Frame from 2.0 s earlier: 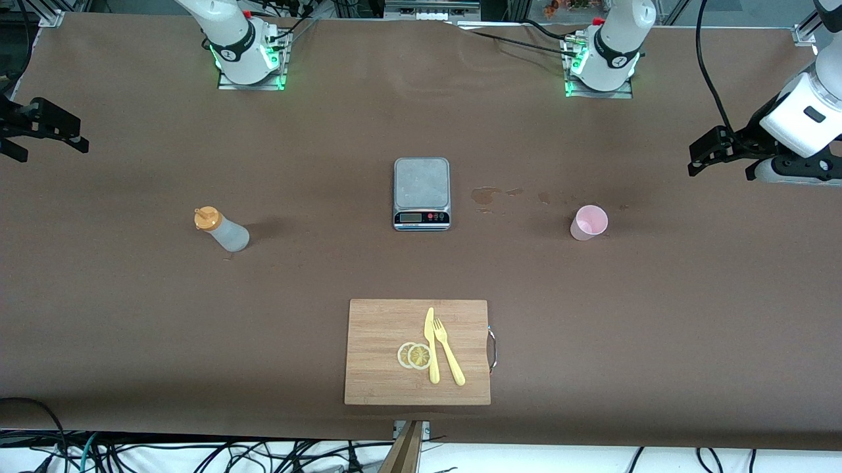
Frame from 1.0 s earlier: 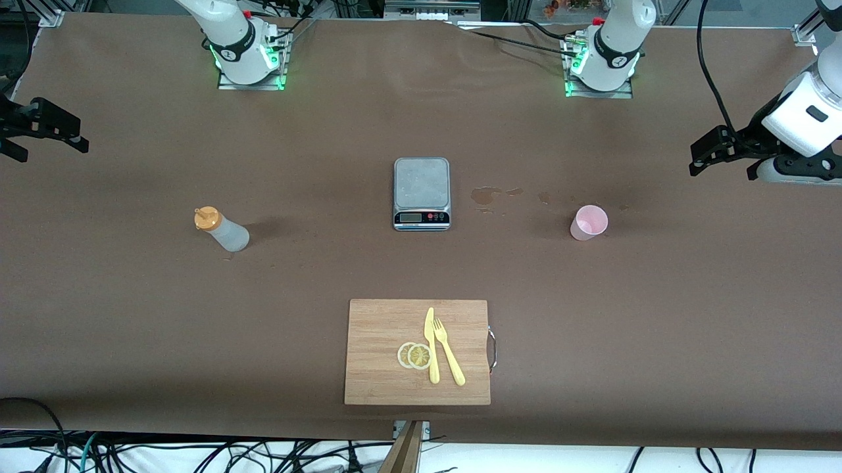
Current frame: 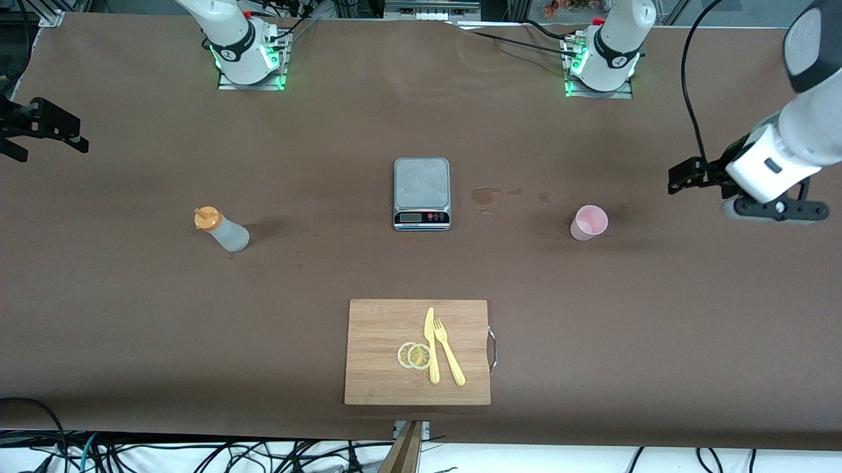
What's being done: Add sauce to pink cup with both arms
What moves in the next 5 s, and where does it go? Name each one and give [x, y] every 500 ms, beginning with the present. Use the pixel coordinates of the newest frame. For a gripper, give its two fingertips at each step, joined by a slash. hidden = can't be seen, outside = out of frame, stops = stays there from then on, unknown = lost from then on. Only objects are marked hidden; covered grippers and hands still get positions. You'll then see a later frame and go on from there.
pink cup: [589, 222] [589, 222] [589, 222] [589, 222] [588, 223] [586, 226] [562, 220] [470, 184] hidden hidden hidden
robot's left gripper: [672, 188]/[722, 191] [642, 216]/[685, 219] [615, 229]/[653, 232] [598, 220]/[632, 224] [596, 220]/[609, 222] [599, 225]/[601, 226] [577, 223]/[579, 223] [485, 183]/[486, 183] [436, 174]/[438, 174] [430, 178]/[435, 178] [422, 175]/[450, 174]

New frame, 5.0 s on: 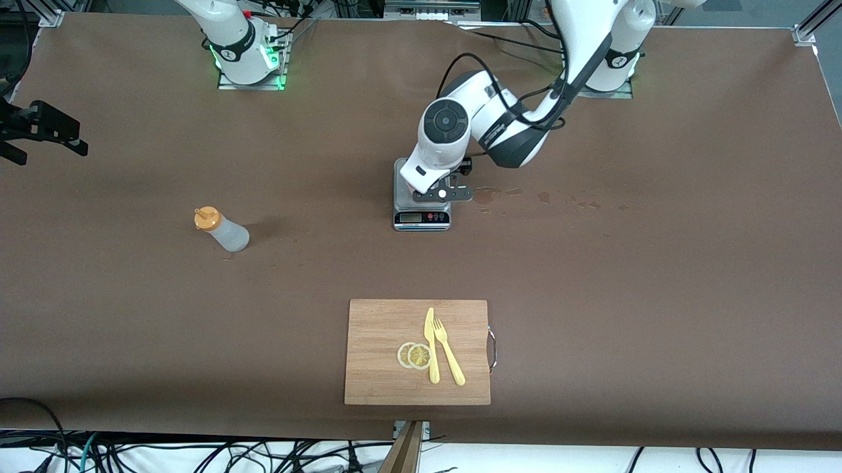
robot's left gripper: [422, 175]/[450, 174] [464, 152]/[507, 151] [565, 172]/[611, 181] [614, 171]/[663, 180] [675, 160]/[728, 165] [693, 158]/[744, 161] [696, 154]/[750, 157] [696, 158]/[750, 161] [704, 163]/[759, 165] stops
robot's right gripper: [26, 159]/[83, 151] [47, 174]/[101, 165] [50, 178]/[103, 164] [75, 198]/[110, 164] [107, 218]/[121, 176] [144, 238]/[146, 198] [182, 247]/[182, 211] [211, 251]/[209, 217] [224, 251]/[222, 218] [230, 244]/[228, 225] [237, 246]/[235, 231]

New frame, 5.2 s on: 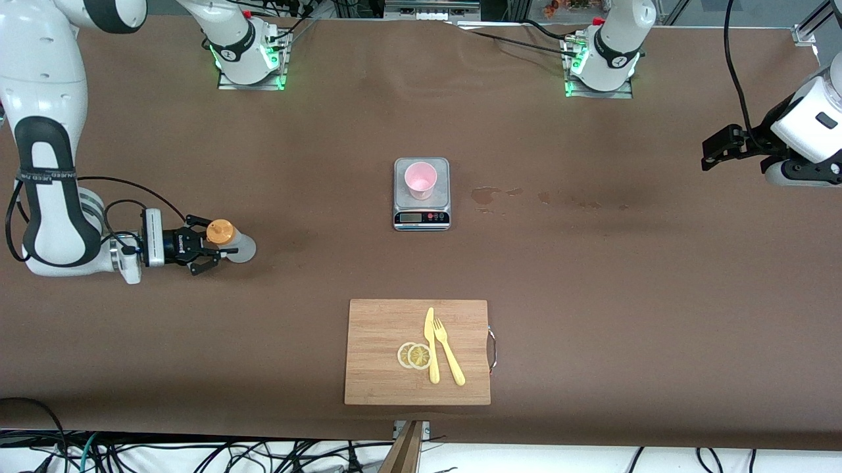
sauce bottle with orange cap: [233, 242] [251, 238] [269, 233] [300, 215] [339, 190] [350, 169] [356, 156] [360, 154] [363, 153] stops
robot's left gripper: [705, 165]/[760, 167] [706, 165]/[761, 167] [709, 165]/[764, 167] [710, 165]/[765, 167] [722, 165]/[778, 165] [722, 162]/[778, 162] [722, 161]/[778, 162] [722, 160]/[777, 160] [722, 159]/[777, 159] [728, 158]/[785, 158] [729, 158]/[785, 158]
robot's right gripper: [237, 249]/[235, 234] [252, 252]/[251, 238] [265, 243]/[265, 227] [292, 223]/[293, 207] [325, 195]/[328, 180] [340, 172]/[345, 159] [346, 160]/[351, 147] [348, 159]/[354, 146] [351, 163]/[357, 150] [353, 157]/[358, 145] [356, 158]/[361, 145]

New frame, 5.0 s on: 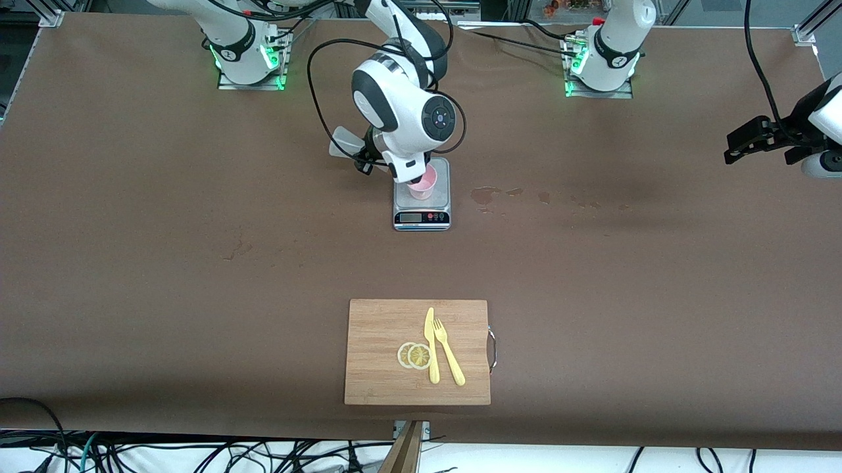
sauce bottle with orange cap: [367, 152] [364, 153] [350, 161] [336, 170] [290, 184] [248, 197] [225, 207] [207, 216] [217, 220] [224, 223] [224, 223]
robot's right gripper: [356, 158]/[361, 145] [353, 158]/[359, 145] [354, 159]/[360, 146] [330, 172]/[337, 157] [278, 190]/[284, 173] [227, 206]/[228, 188] [199, 213]/[197, 197] [212, 224]/[210, 210] [224, 226]/[222, 213] [228, 228]/[227, 217] [223, 236]/[220, 210]

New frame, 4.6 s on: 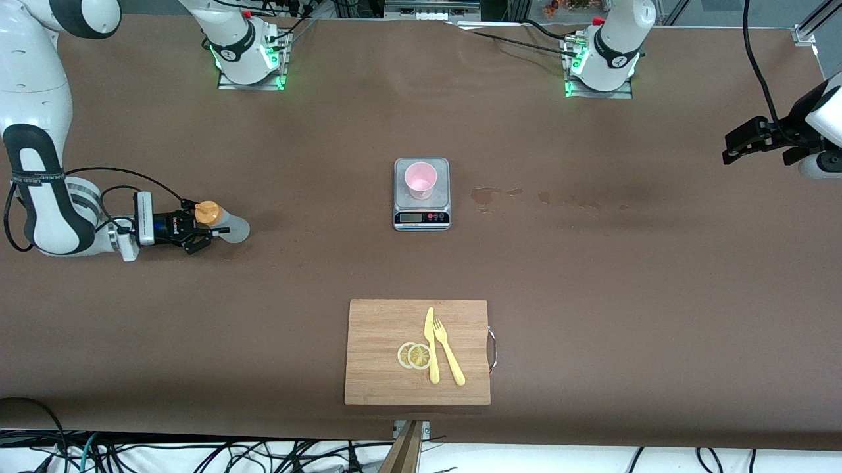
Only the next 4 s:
robot's right gripper: [228, 228]/[227, 217] [219, 238]/[216, 207] [183, 227]/[177, 195] [105, 201]/[100, 161] [87, 197]/[96, 150] [66, 190]/[102, 151] [41, 186]/[94, 165] [47, 176]/[103, 168] [54, 175]/[108, 172]

